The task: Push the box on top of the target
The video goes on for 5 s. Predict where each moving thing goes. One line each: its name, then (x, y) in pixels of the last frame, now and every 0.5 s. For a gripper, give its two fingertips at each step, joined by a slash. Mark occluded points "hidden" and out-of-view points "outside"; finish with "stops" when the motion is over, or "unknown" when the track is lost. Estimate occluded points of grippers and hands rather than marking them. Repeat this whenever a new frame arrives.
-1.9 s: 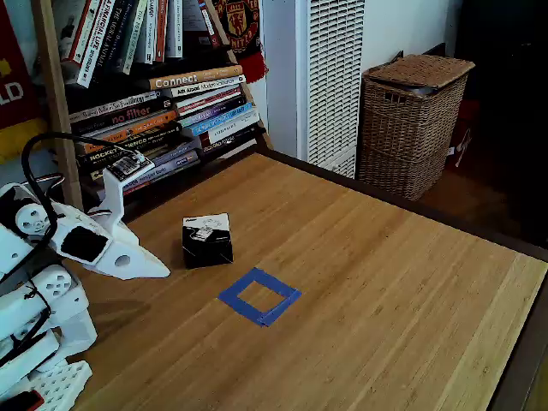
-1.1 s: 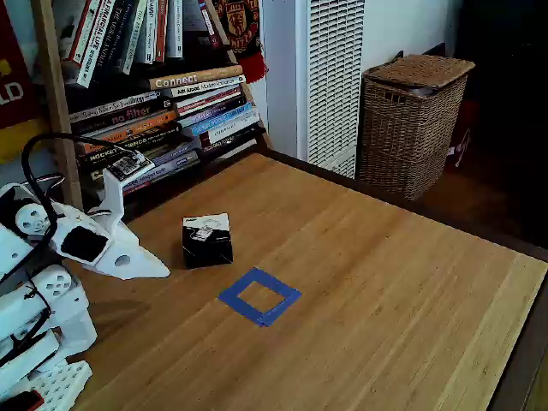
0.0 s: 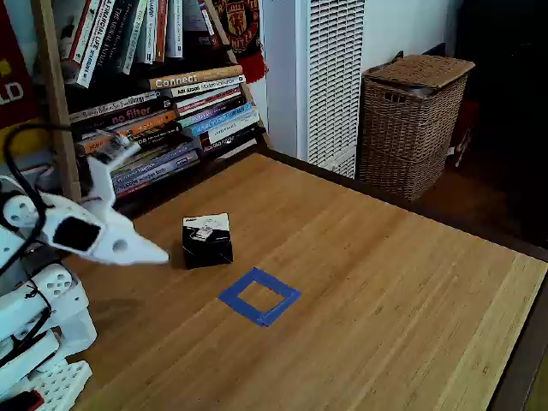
gripper: (162, 257)/(162, 257) (154, 206)/(154, 206) (183, 164)/(183, 164) (221, 170)/(221, 170) (225, 186)/(225, 186) (216, 211)/(216, 211) (211, 215)/(211, 215) (212, 219)/(212, 219) (220, 221)/(220, 221) (227, 222)/(227, 222) (230, 228)/(230, 228)

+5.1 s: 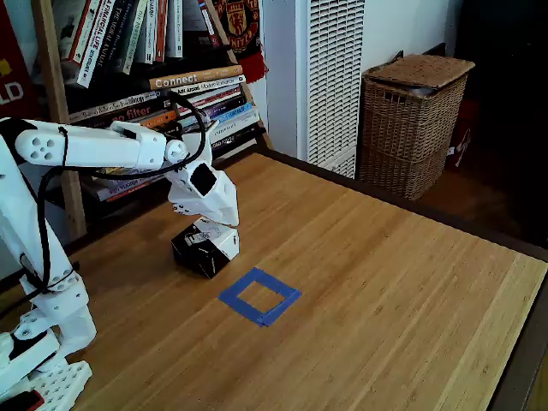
gripper: (230, 227)/(230, 227) (236, 229)/(236, 229) (238, 233)/(238, 233) (227, 220)/(227, 220) (233, 220)/(233, 220) (233, 222)/(233, 222) (232, 225)/(232, 225) (227, 231)/(227, 231) (229, 228)/(229, 228) (241, 235)/(241, 235) (242, 246)/(242, 246)

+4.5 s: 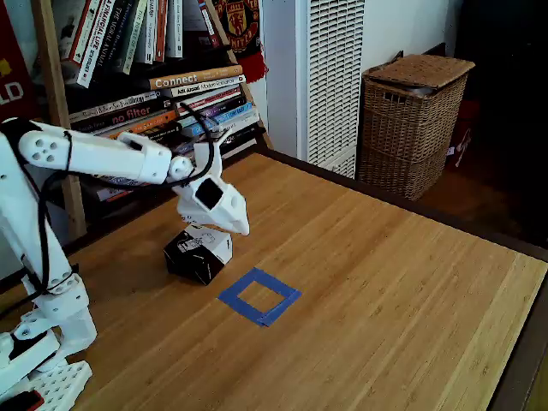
black and white box: (198, 253) (197, 254) (197, 254) (197, 255) (197, 255) (197, 255) (197, 255) (197, 255) (199, 259) (208, 265) (215, 269)
gripper: (241, 235)/(241, 235) (242, 246)/(242, 246) (236, 222)/(236, 222) (226, 210)/(226, 210) (210, 213)/(210, 213) (187, 218)/(187, 218) (169, 236)/(169, 236) (163, 248)/(163, 248) (174, 255)/(174, 255) (181, 258)/(181, 258) (182, 262)/(182, 262)

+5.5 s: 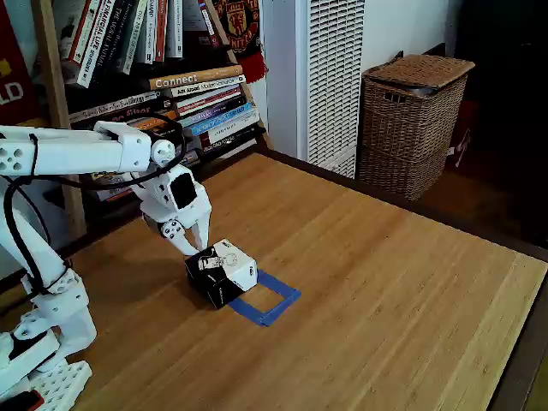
black and white box: (221, 273) (223, 275) (227, 279) (234, 282) (236, 282) (239, 283) (243, 285) (246, 286) (248, 286) (250, 287) (253, 288)
gripper: (194, 266)/(194, 266) (189, 271)/(189, 271) (194, 277)/(194, 277) (198, 281)/(198, 281) (198, 280)/(198, 280) (205, 282)/(205, 282) (208, 286)/(208, 286) (211, 284)/(211, 284) (217, 282)/(217, 282) (222, 276)/(223, 276) (229, 273)/(229, 273)

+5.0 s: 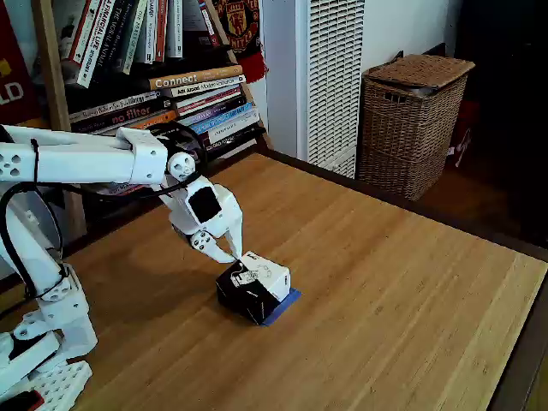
gripper: (229, 273)/(229, 273) (233, 271)/(233, 271) (222, 269)/(222, 269) (200, 248)/(200, 248) (191, 243)/(191, 243) (174, 252)/(174, 252) (171, 264)/(171, 264) (174, 274)/(174, 274) (169, 268)/(169, 268) stops

